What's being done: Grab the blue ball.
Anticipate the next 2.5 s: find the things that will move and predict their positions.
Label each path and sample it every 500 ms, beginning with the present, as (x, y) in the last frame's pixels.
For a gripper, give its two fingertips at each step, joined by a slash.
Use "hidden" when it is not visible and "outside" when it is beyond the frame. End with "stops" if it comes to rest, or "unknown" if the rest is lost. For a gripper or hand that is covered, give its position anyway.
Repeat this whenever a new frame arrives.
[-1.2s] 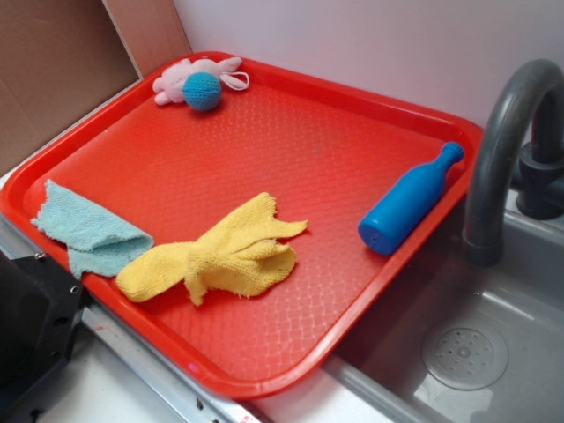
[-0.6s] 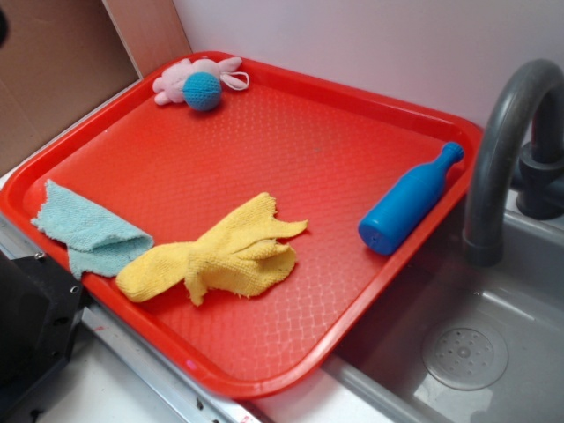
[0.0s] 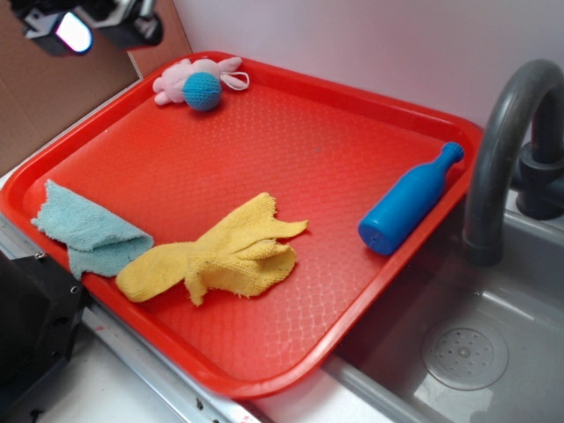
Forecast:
robot's right gripper: (92, 48)/(148, 38) (137, 63)/(197, 60) (151, 62)/(208, 62) (165, 74)/(220, 73) (180, 92)/(230, 89) (186, 92)/(218, 91)

